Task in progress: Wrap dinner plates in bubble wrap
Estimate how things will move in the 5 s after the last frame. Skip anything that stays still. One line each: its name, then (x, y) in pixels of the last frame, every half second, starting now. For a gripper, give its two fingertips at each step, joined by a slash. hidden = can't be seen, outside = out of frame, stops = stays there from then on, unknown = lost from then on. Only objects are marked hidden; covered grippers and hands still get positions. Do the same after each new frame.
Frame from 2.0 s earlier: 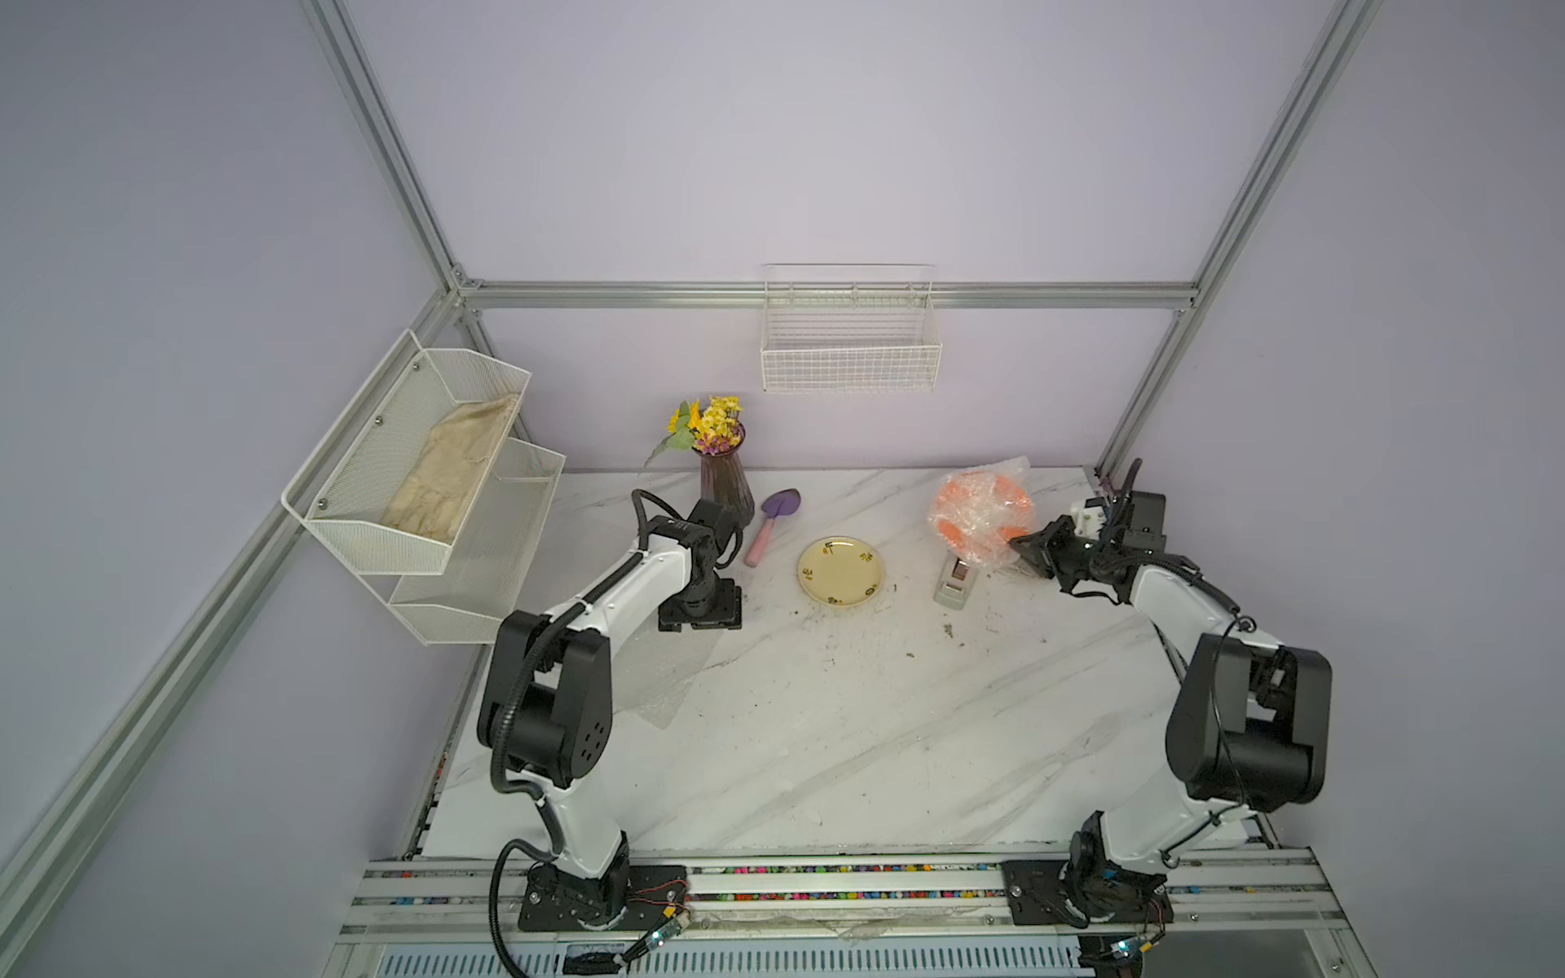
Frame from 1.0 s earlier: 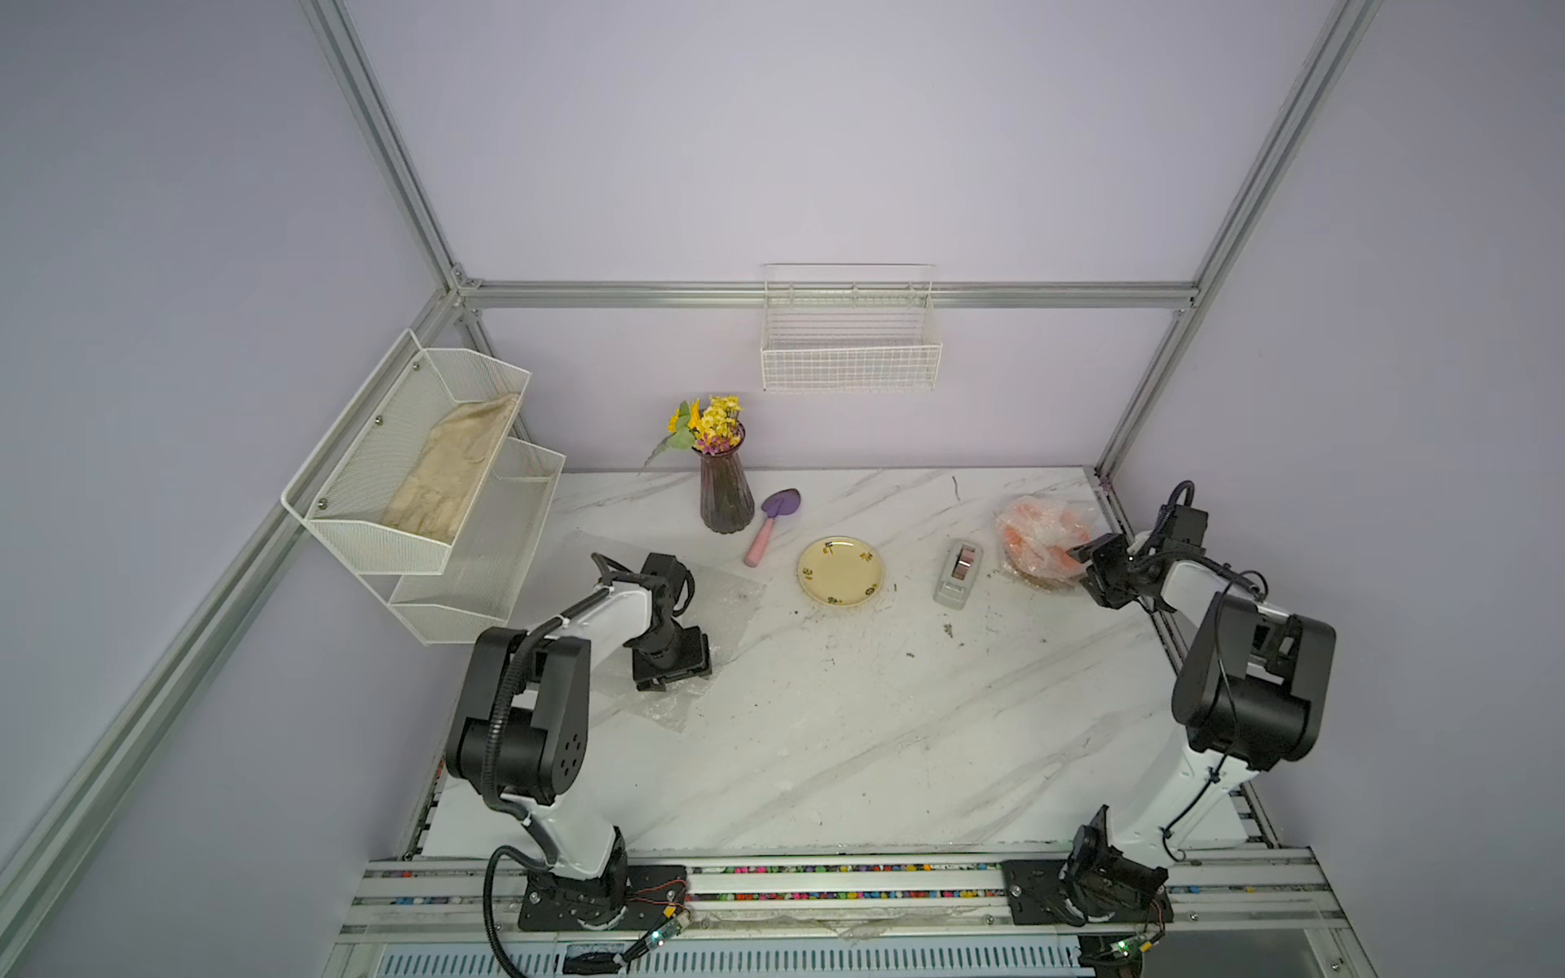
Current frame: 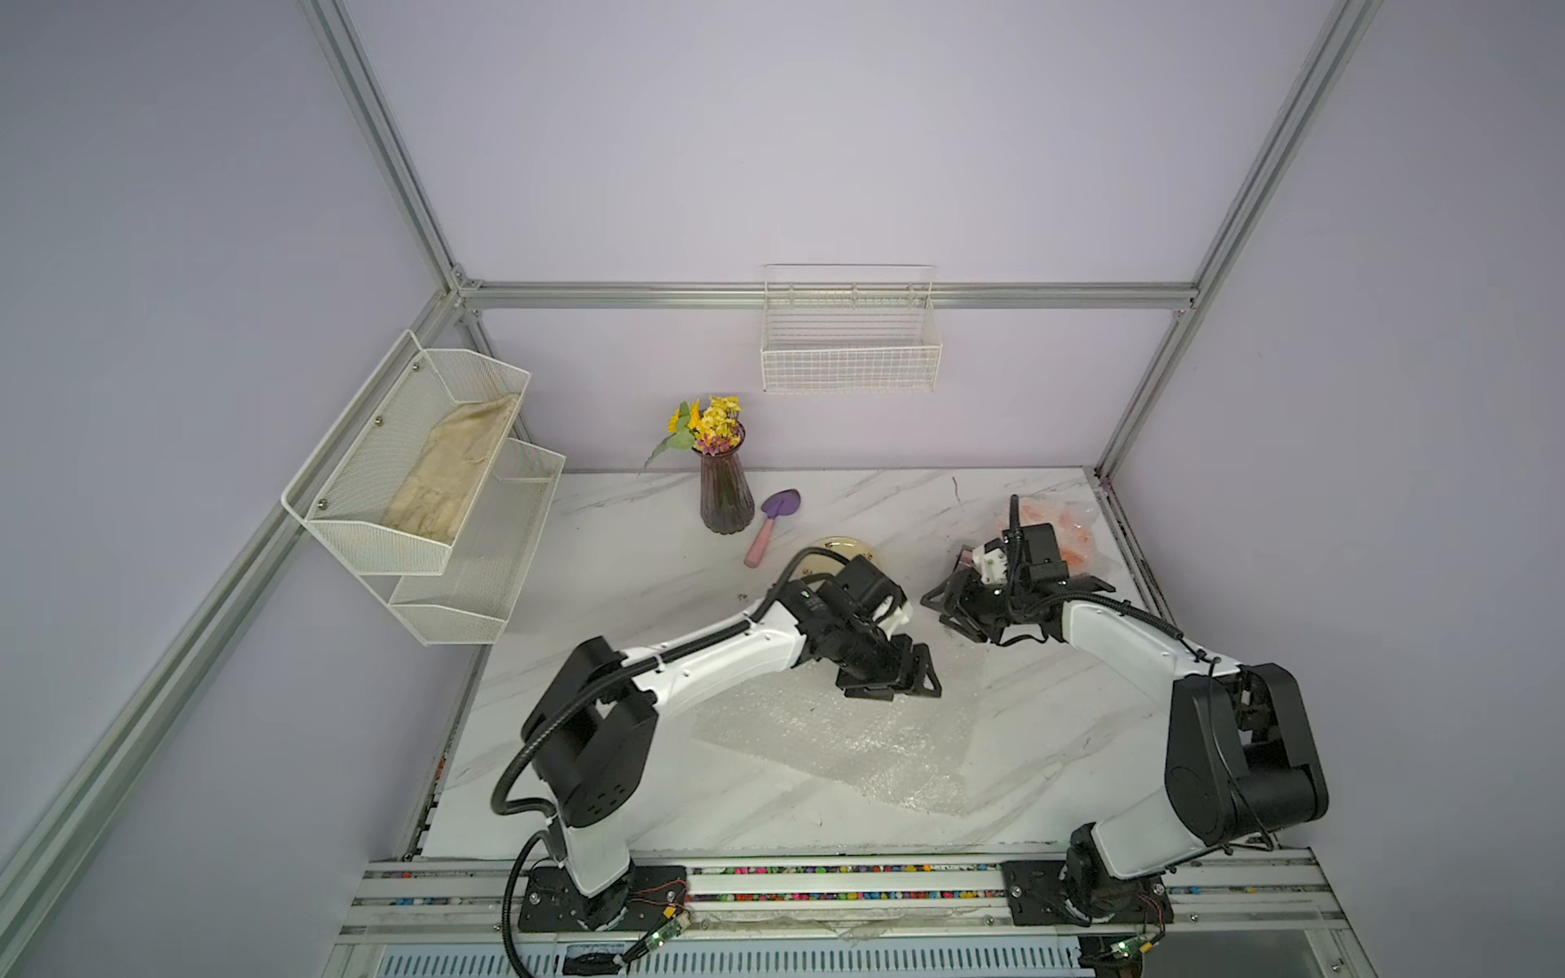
cream patterned plate: (839, 570) (839, 570) (839, 570) (839, 570) (848, 574) (865, 581) (876, 662) (878, 682) (867, 680) (851, 689) (821, 697)
robot's left gripper: (896, 693)/(939, 690) (760, 721)/(799, 713) (763, 746)/(802, 736) (748, 743)/(790, 734) (783, 760)/(823, 753) (787, 746)/(826, 740) (754, 723)/(792, 718) (816, 750)/(853, 744) (804, 750)/(840, 747) (775, 737)/(811, 733) (728, 713)/(767, 710)
robot's right gripper: (924, 600)/(940, 616) (908, 659)/(927, 673) (888, 598)/(905, 609) (873, 573)/(884, 583) (878, 574)/(879, 575) (903, 569)/(905, 571) (923, 675)/(924, 676) (920, 686)/(922, 687) (907, 682)/(909, 683) (923, 674)/(942, 684) (938, 700)/(957, 710)

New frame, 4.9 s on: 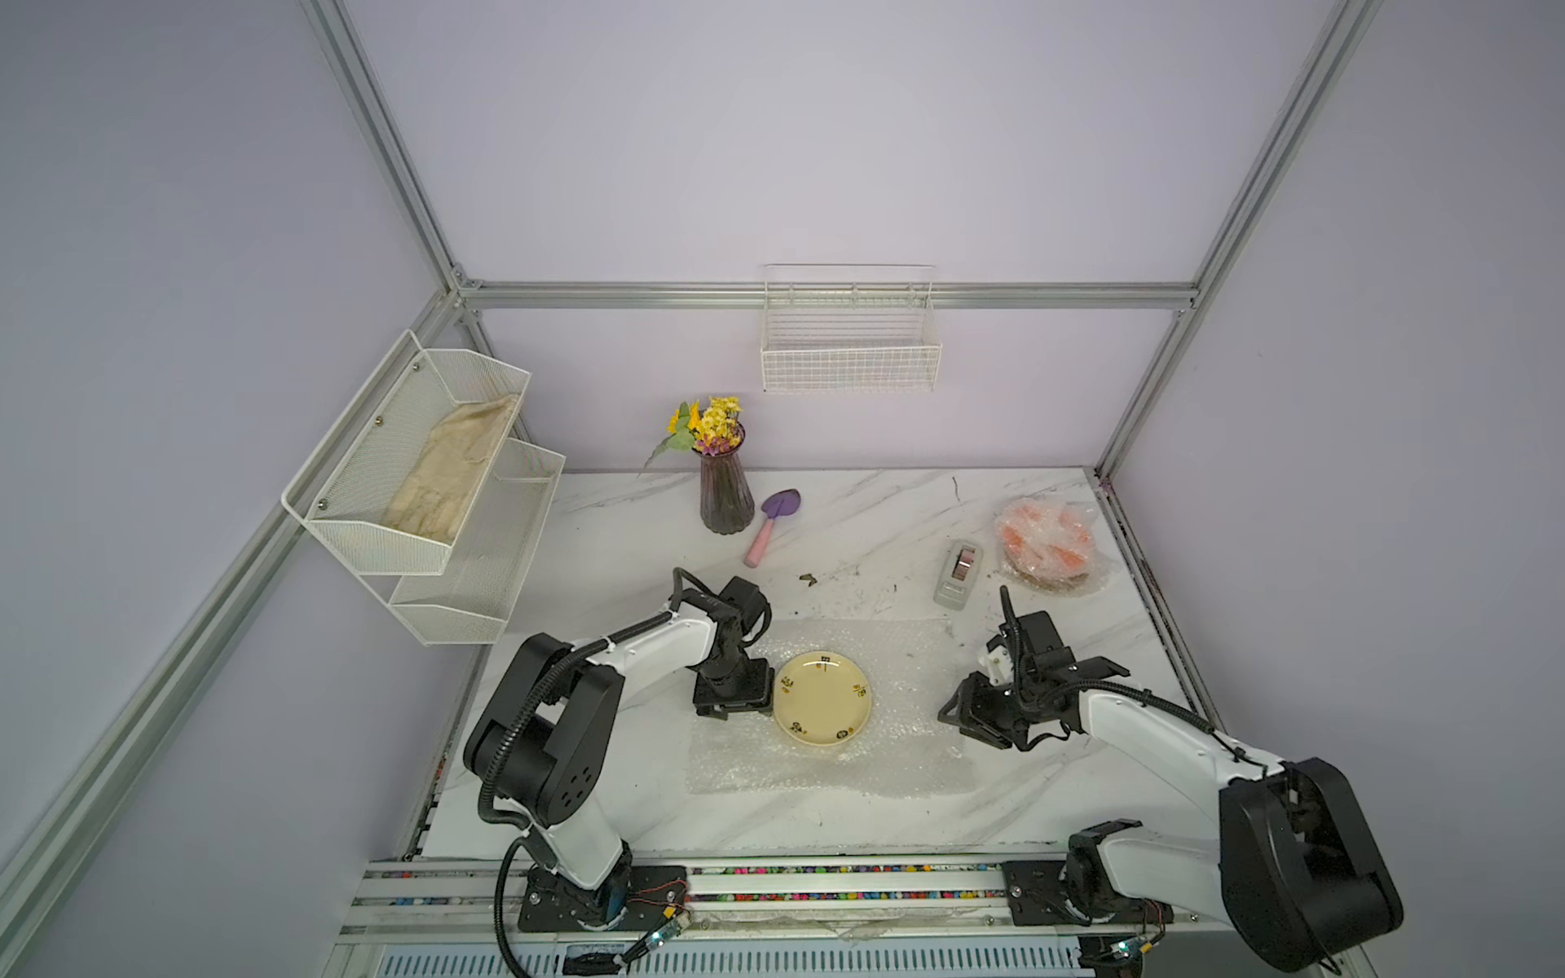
clear bubble wrap sheet: (829, 702) (826, 704) (825, 702) (820, 693) (814, 685) (818, 679) (822, 675) (824, 675) (826, 675) (822, 675) (811, 675)
robot's left gripper: (732, 715)/(770, 712) (717, 744)/(753, 738) (712, 755)/(748, 745) (692, 763)/(729, 754) (719, 697)/(754, 693) (793, 726)/(813, 727) (804, 710)/(818, 709) stops
robot's right gripper: (940, 715)/(959, 728) (855, 757)/(870, 743) (847, 821)/(851, 797) (828, 791)/(828, 791) (822, 722)/(822, 722) (830, 708)/(830, 708) (847, 681)/(865, 680) (866, 706)/(878, 713) (938, 664)/(963, 675) (937, 733)/(966, 754) (944, 723)/(944, 723)

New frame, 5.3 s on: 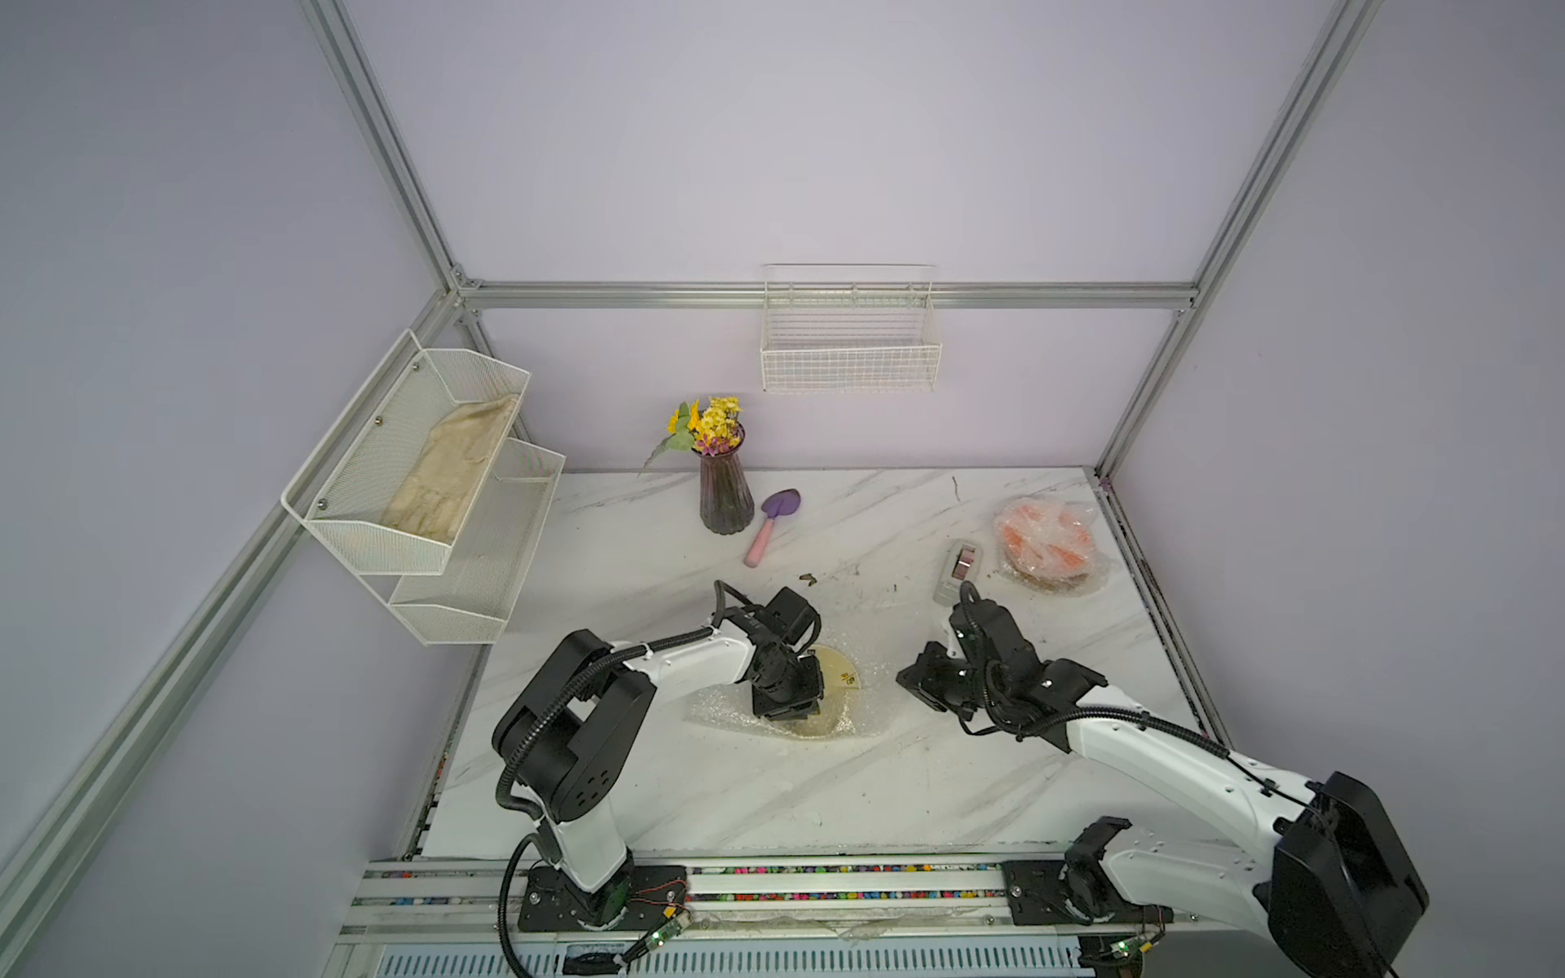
robot's left gripper: (808, 713)/(817, 711) (799, 709)/(807, 707) (765, 711)/(766, 711) (766, 707)/(768, 706) (799, 701)/(800, 701) (797, 702)/(799, 701) (799, 705)/(800, 705) (793, 712)/(798, 712) stops
robot's right gripper: (898, 679)/(898, 679) (818, 720)/(819, 720) (793, 708)/(793, 708) (786, 722)/(786, 722) (785, 723)/(788, 725) (836, 717)/(837, 718) (825, 727)/(826, 728) (818, 738)/(818, 738) (857, 665)/(876, 681) (863, 639)/(875, 650) (870, 631)/(870, 631)

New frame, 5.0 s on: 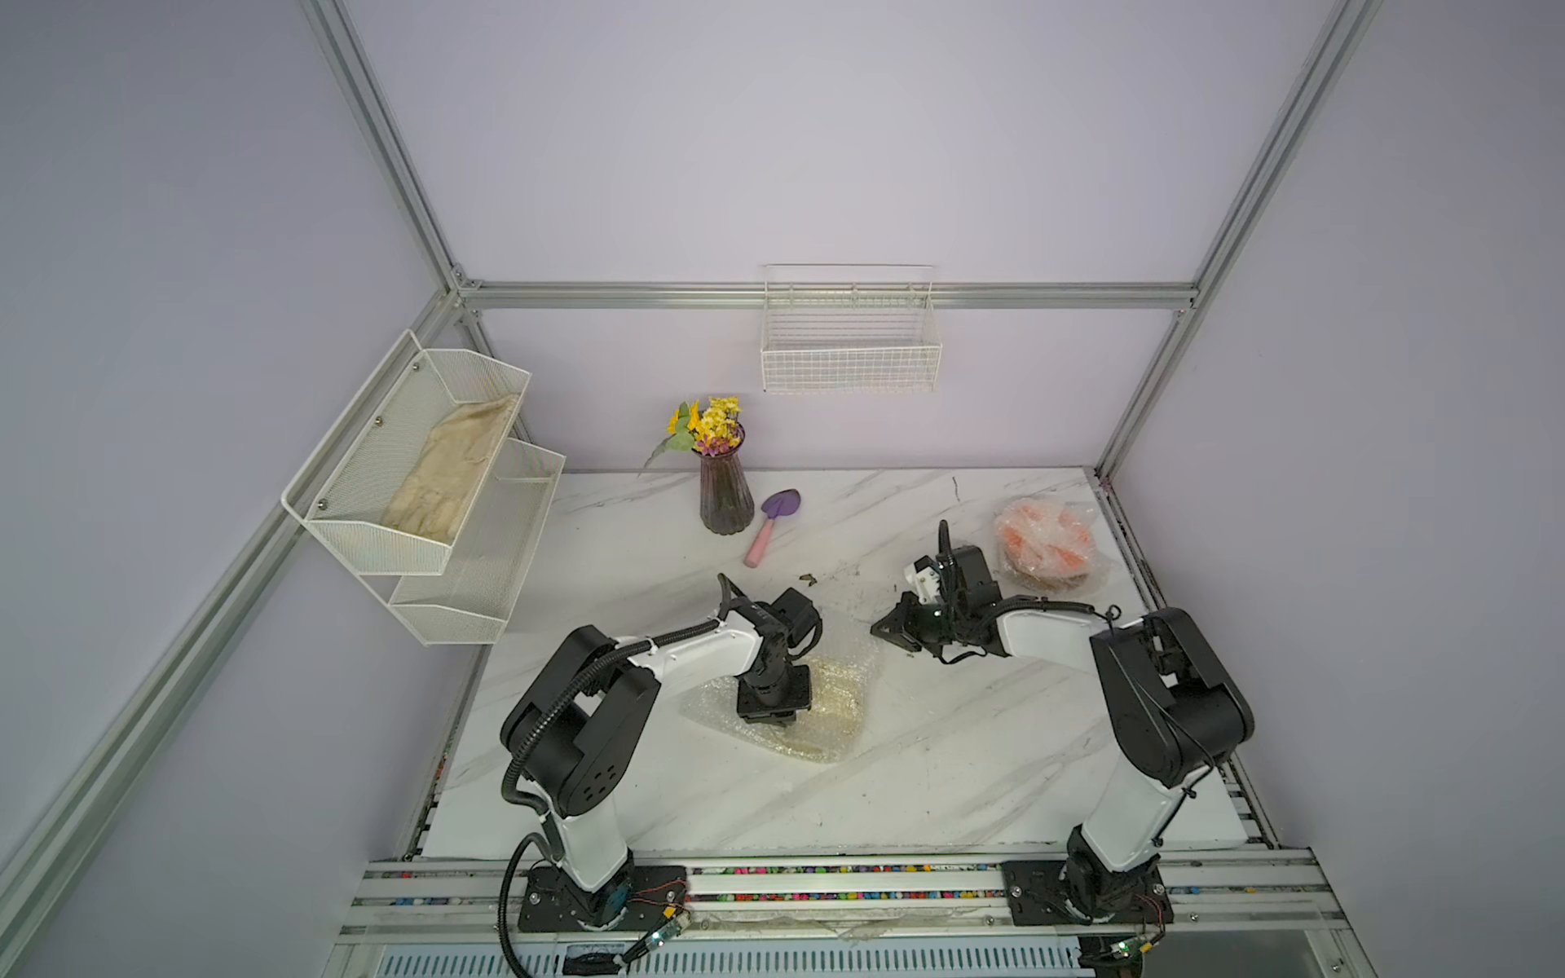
cream patterned plate: (809, 709) (807, 725) (805, 741) stops
clear bubble wrap sheet: (790, 682) (794, 710) (802, 729) (803, 729) (805, 729) (800, 729) (798, 728) (799, 727) (805, 721) stops
robot's left gripper: (789, 722)/(792, 722) (791, 723)/(793, 723) (791, 717)/(797, 717) (812, 706)/(819, 704) (805, 722)/(809, 721) (806, 721)/(809, 721) (798, 709)/(810, 707) (790, 728)/(793, 727) stops
robot's right gripper: (870, 631)/(870, 631) (826, 711)/(827, 711) (807, 750)/(809, 750) (806, 749)/(808, 750) (823, 734)/(835, 739) (808, 755)/(809, 755) (803, 754)/(803, 754) (804, 752)/(804, 752) (839, 685)/(852, 694) (875, 643)/(894, 657) (875, 638)/(882, 645)

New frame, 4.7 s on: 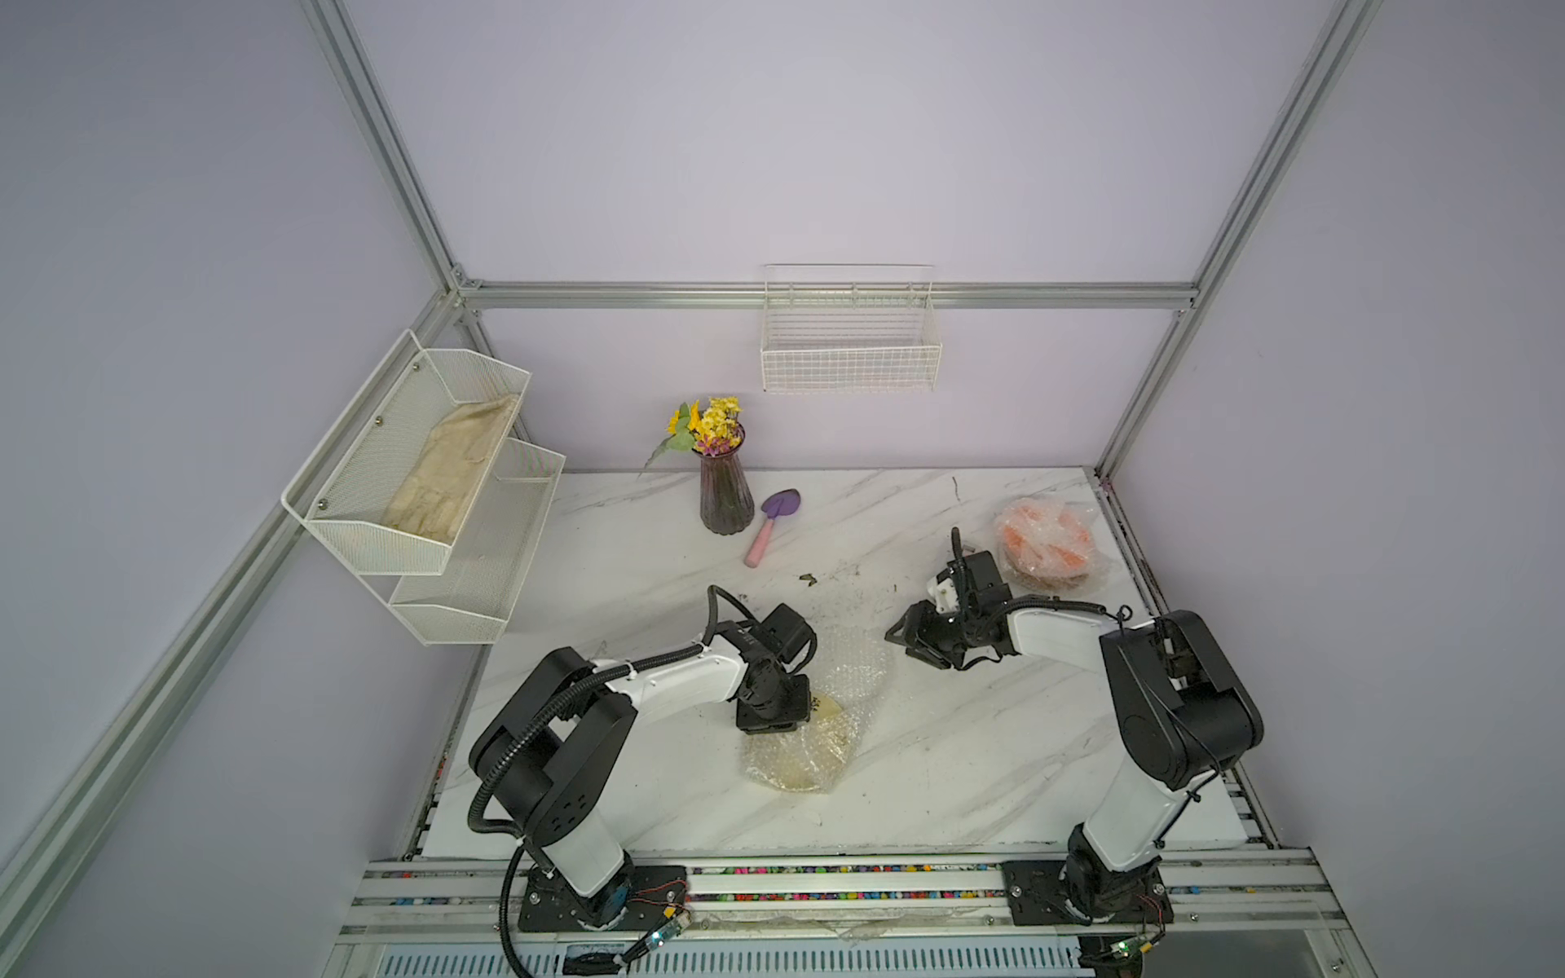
robot's left gripper: (792, 728)/(794, 727) (792, 728)/(794, 728) (792, 729)/(793, 729) (791, 726)/(794, 725) (772, 751)/(772, 751) (774, 748)/(776, 748) (788, 713)/(796, 711) (783, 731)/(788, 729) stops
robot's right gripper: (885, 637)/(904, 651) (883, 643)/(884, 643) (835, 694)/(835, 694) (794, 755)/(795, 755) (790, 750)/(790, 750) (783, 764)/(784, 764) (783, 764)/(784, 764) (793, 760)/(801, 763) (794, 756)/(802, 758) (793, 767)/(799, 771) (804, 760)/(804, 760)

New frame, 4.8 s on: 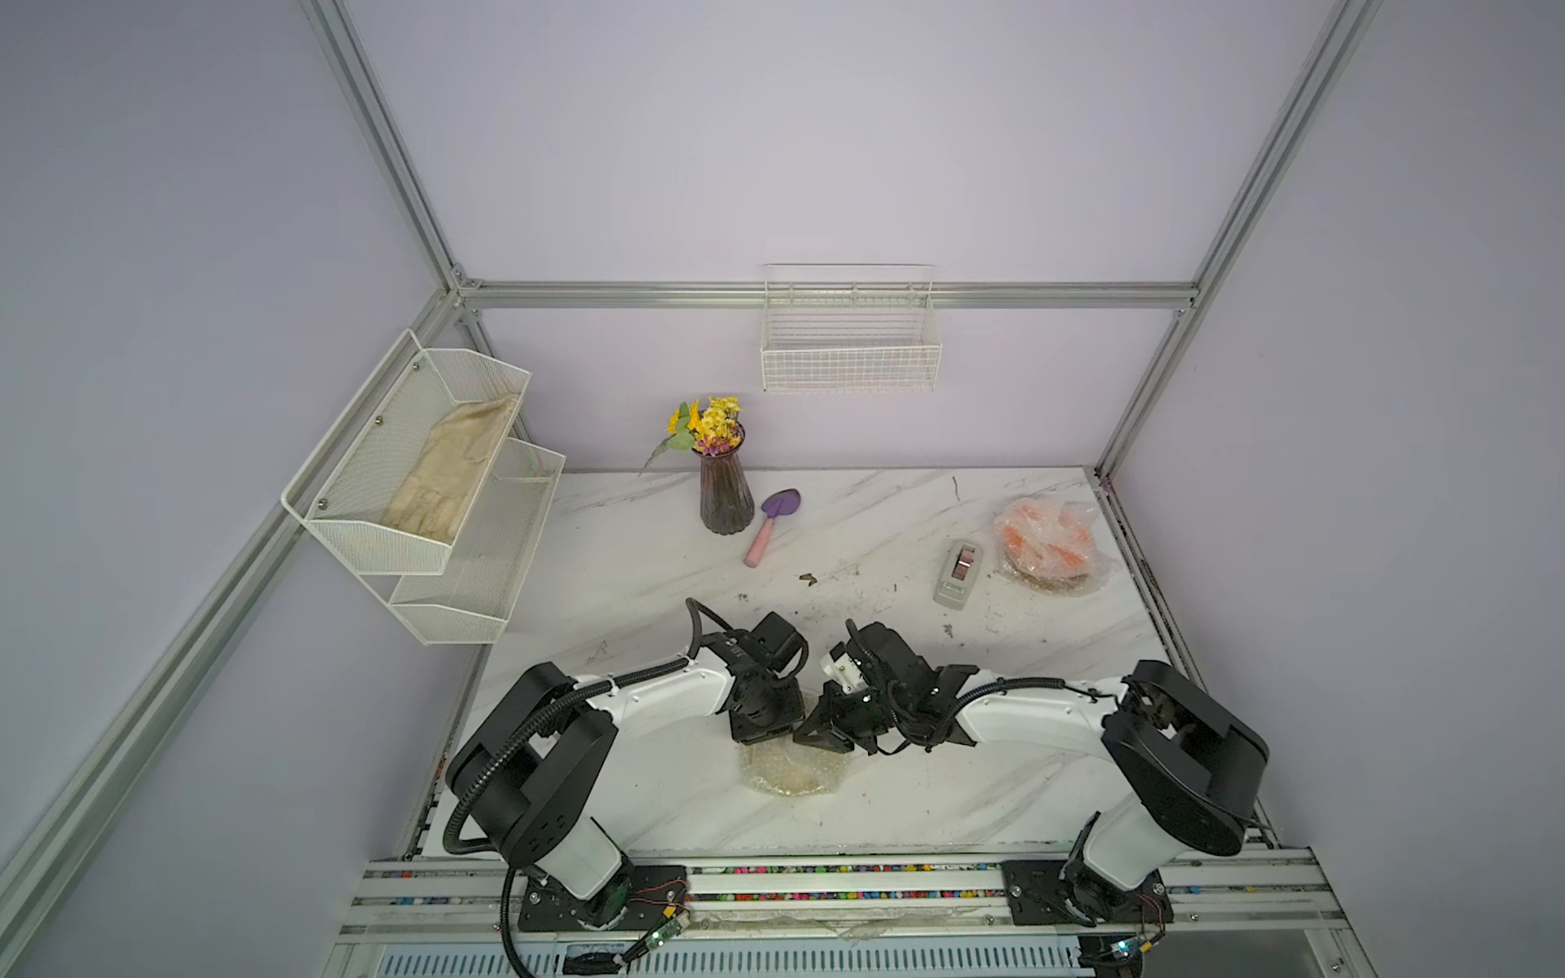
robot's left gripper: (786, 731)/(790, 729) (792, 729)/(803, 725) (788, 771)/(792, 770) (755, 740)/(780, 733) (736, 661)/(784, 650) (749, 644)/(749, 644) (799, 689)/(800, 688) (800, 724)/(800, 724) (808, 719)/(812, 718) (814, 749)/(836, 743) (824, 748)/(833, 745)
robot's right gripper: (795, 741)/(795, 741) (806, 761)/(806, 761) (806, 757)/(806, 757) (803, 763)/(804, 763) (804, 762)/(804, 762) (798, 758)/(799, 758) (783, 744)/(783, 745) (801, 733)/(802, 733) (820, 730)/(820, 730) (825, 726)/(825, 726) (836, 721)/(837, 722)

